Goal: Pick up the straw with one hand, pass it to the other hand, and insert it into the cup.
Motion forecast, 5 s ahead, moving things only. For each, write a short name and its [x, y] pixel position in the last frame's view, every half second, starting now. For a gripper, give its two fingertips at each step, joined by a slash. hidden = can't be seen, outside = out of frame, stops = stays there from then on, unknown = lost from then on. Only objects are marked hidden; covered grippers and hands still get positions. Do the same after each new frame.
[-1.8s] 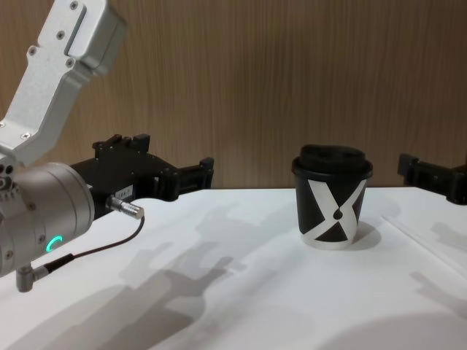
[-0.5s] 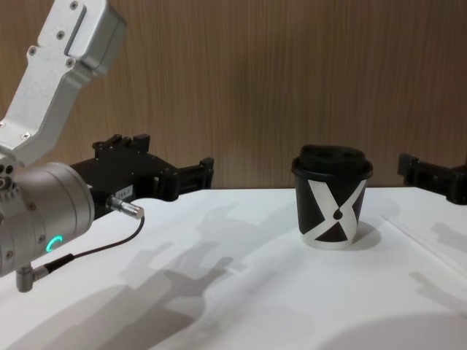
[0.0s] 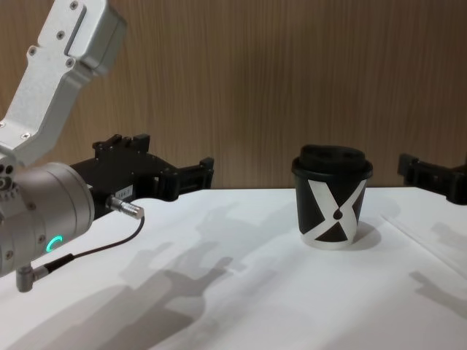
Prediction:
right gripper: [404, 164]/[466, 157] [407, 175]/[466, 168] [414, 198]/[466, 190] [422, 221]/[466, 213] [428, 247]/[466, 239] [432, 266]/[466, 258] [435, 274]/[466, 266] [434, 279]/[466, 271] [434, 269]/[466, 262] [435, 252]/[466, 245] [437, 234]/[466, 228]

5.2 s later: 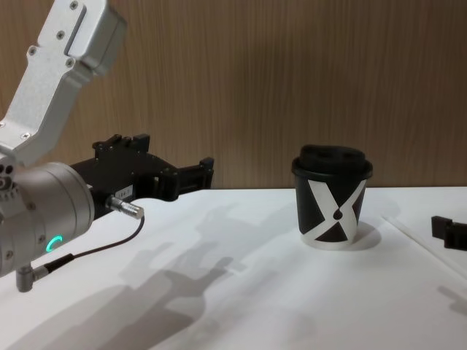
white straw: [429, 251] [429, 251] [429, 251] [429, 251] [429, 251] [429, 251] [429, 251] [423, 253] [414, 255] [419, 241] [419, 191]
right gripper: [437, 227]/[466, 222] [438, 239]/[466, 234] [439, 252]/[466, 246] [440, 265]/[466, 259] [442, 277]/[466, 271] [444, 285]/[466, 278] [447, 289]/[466, 281] [456, 288]/[466, 282] [466, 286]/[466, 281] outside outside

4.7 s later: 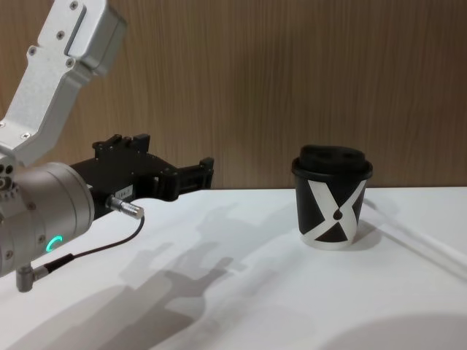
white straw: [420, 236] [418, 161] [416, 86] [407, 46] [396, 15] [398, 6] stops
left gripper: [208, 166]/[144, 142] [208, 166]/[144, 142] [208, 166]/[144, 142] [209, 164]/[145, 141] [211, 162]/[147, 139] [220, 133]/[157, 118] [244, 76]/[179, 76] [278, 28]/[218, 44] [312, 0]/[258, 26] [323, 0]/[268, 15] [335, 0]/[282, 6]
right gripper: outside outside outside outside [444, 32]/[448, 22] [440, 25]/[444, 15] [437, 21]/[441, 11] stops

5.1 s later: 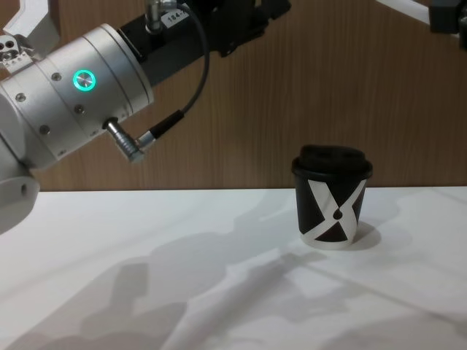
white straw: [400, 4] [398, 4] [395, 4] [391, 11] [384, 28] [377, 45] [383, 51] [386, 56] [378, 64] [366, 71] [359, 72]
left gripper: [338, 0]/[285, 4] [331, 0]/[295, 2] [324, 0]/[306, 1] [321, 0]/[314, 0] [324, 0]/[317, 0] [327, 0]/[320, 0] [359, 0]/[351, 0] [380, 0]/[372, 0] [383, 1]/[374, 3] [376, 9]/[368, 10] [370, 11]/[362, 12]
right gripper: [436, 20]/[440, 9] [436, 20]/[440, 9] [436, 20]/[440, 9] [430, 24]/[444, 15] [416, 36]/[455, 27] [401, 47]/[465, 40] stops

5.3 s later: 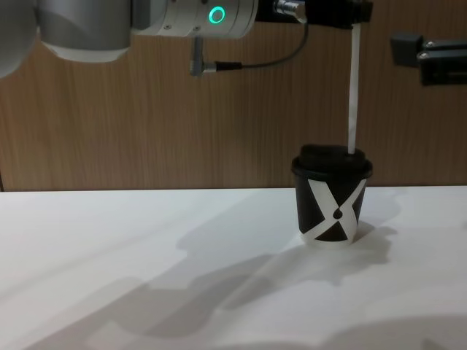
white straw: [355, 72] [354, 73] [354, 74] [353, 87] [353, 101] [354, 115] [358, 130] [360, 141] stops
left gripper: [366, 12]/[358, 13] [366, 13]/[358, 13] [366, 13]/[358, 14] [365, 36]/[357, 36] [364, 58]/[356, 58] [369, 75]/[352, 72] [382, 82]/[343, 74] [391, 84]/[335, 72] [388, 62]/[331, 53] [389, 35]/[328, 28] [388, 27]/[327, 20]
right gripper: [398, 50]/[466, 42] [398, 50]/[466, 42] [398, 50]/[466, 42] [398, 50]/[466, 42] [398, 50]/[466, 42] [397, 42]/[466, 35] [395, 25]/[466, 17] [393, 10]/[466, 3] outside outside outside

